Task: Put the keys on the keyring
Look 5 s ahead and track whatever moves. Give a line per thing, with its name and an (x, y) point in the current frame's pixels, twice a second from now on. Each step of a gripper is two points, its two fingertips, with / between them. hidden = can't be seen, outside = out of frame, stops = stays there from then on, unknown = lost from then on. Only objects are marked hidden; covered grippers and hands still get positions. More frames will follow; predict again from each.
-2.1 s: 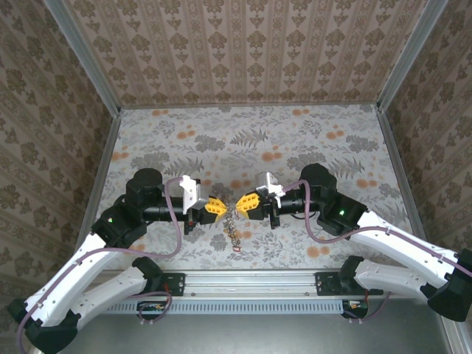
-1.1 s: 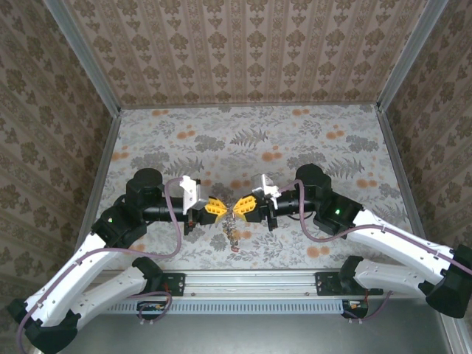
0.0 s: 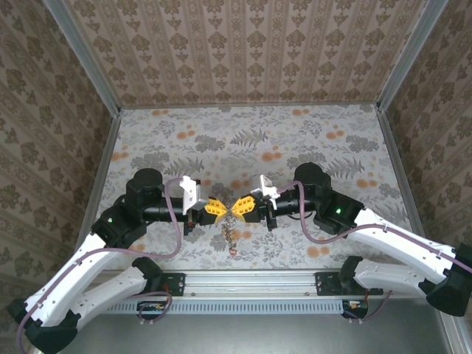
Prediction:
red-headed key: (233, 211) (232, 213) (233, 209) (232, 209) (230, 217) (232, 215) (232, 218) stops
robot's right gripper: (232, 212)/(232, 212) (231, 215)/(231, 214) (233, 209)/(233, 208) (232, 209)/(232, 208) (232, 214)/(233, 209) (238, 214)/(240, 205) (237, 214)/(239, 204) (236, 215)/(237, 206) (236, 212)/(237, 203) (233, 213)/(234, 205) (231, 211)/(231, 206)

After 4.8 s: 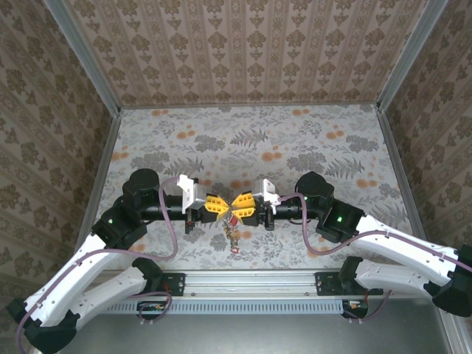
large metal keyring disc with tagged keys: (229, 218) (228, 218) (229, 212) (233, 207) (234, 211) (235, 214) (237, 218) (238, 217) (238, 216) (237, 214) (239, 210)
red-headed key: (234, 221) (234, 220) (236, 216) (239, 212) (238, 214) (239, 214) (240, 217) (242, 215) (242, 213) (240, 211) (242, 208)
robot's left gripper: (228, 208)/(228, 209) (229, 208)/(229, 209) (224, 199)/(226, 207) (230, 198)/(232, 207) (233, 196)/(235, 204) (235, 202)/(235, 202) (237, 206)/(237, 207) (239, 204)/(239, 204) (238, 203)/(238, 203) (237, 202)/(237, 203) (237, 196)/(237, 197)
robot's right gripper: (232, 212)/(233, 205) (230, 211)/(230, 208) (234, 201)/(234, 200) (237, 200)/(237, 199) (236, 203)/(237, 202) (237, 204)/(237, 203) (237, 211)/(237, 207) (239, 211)/(240, 204) (239, 207)/(240, 200) (239, 203)/(240, 196) (240, 200)/(240, 199)

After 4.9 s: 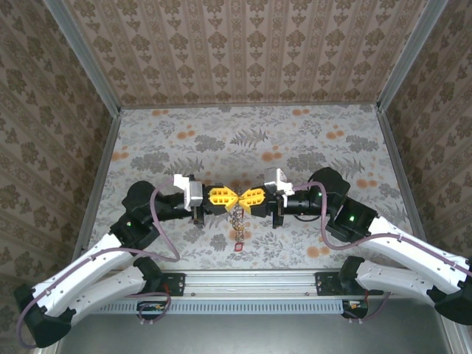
large metal keyring disc with tagged keys: (237, 213) (246, 200) (242, 206) (240, 211) (240, 214) (239, 215) (242, 214) stops
red-headed key: (240, 209) (247, 201) (244, 208) (243, 211) (243, 212) (243, 213) (245, 212) (246, 211) (246, 210) (247, 212) (246, 215)
robot's left gripper: (237, 197)/(237, 198) (227, 185)/(230, 196) (236, 193)/(238, 203) (239, 198)/(241, 204) (239, 201)/(239, 202) (240, 204)/(240, 205) (242, 202)/(242, 203) (242, 197)/(243, 198) (240, 185)/(242, 194) (242, 191)/(244, 202) (244, 196)/(245, 204)
robot's right gripper: (240, 201)/(240, 200) (247, 191)/(247, 190) (242, 200)/(243, 200) (241, 203)/(241, 203) (241, 205)/(241, 204) (240, 209)/(241, 203) (242, 208)/(243, 202) (244, 202)/(245, 202) (248, 196)/(248, 196) (245, 201)/(245, 200) (245, 204)/(245, 203)

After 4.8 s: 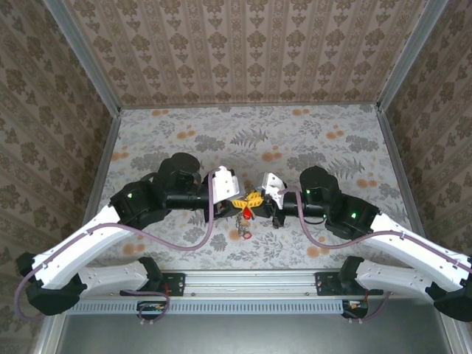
robot's left gripper: (244, 194)/(246, 204) (244, 199)/(245, 205) (244, 205)/(244, 206) (243, 206)/(243, 207) (244, 203)/(244, 204) (243, 202)/(243, 203) (235, 184)/(238, 197) (237, 194)/(240, 205) (239, 200)/(240, 205) stops

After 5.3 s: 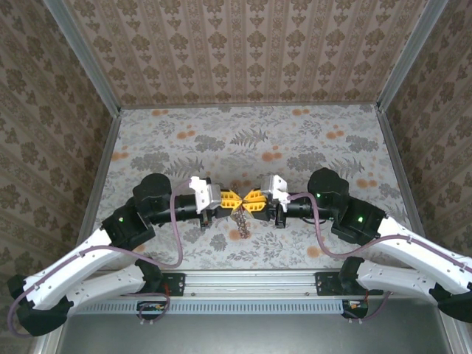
robot's left gripper: (241, 201)/(241, 201) (242, 200)/(242, 201) (243, 199)/(243, 200) (239, 186)/(242, 198) (238, 194)/(241, 205) (240, 205)/(240, 206) (239, 202)/(239, 203) (240, 197)/(240, 198) (242, 196)/(242, 196) (240, 192)/(243, 202) (240, 199)/(241, 210)

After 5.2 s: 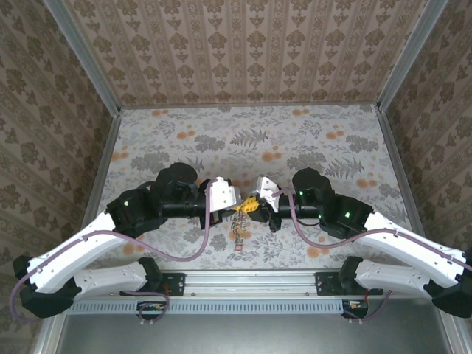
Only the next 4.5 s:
large metal keyring disc with tagged keys: (239, 216) (239, 217) (232, 210) (227, 200) (236, 192) stops
red-headed key: (240, 214) (243, 215) (237, 208) (232, 197) (241, 183) (248, 175) stops
robot's left gripper: (240, 205)/(240, 205) (238, 208)/(238, 209) (234, 193)/(235, 194) (224, 192)/(225, 192) (230, 176)/(231, 176) (241, 172)/(241, 172) (231, 166)/(247, 174) (169, 175)/(198, 181) (145, 178)/(174, 179) (132, 176)/(159, 172)
robot's right gripper: (242, 209)/(242, 208) (245, 211)/(246, 203) (248, 204)/(253, 191) (261, 183)/(281, 165) (277, 176)/(303, 161) (287, 174)/(314, 163) (293, 170)/(323, 163) (306, 173)/(335, 171) (310, 169)/(337, 166) (316, 165)/(342, 165)

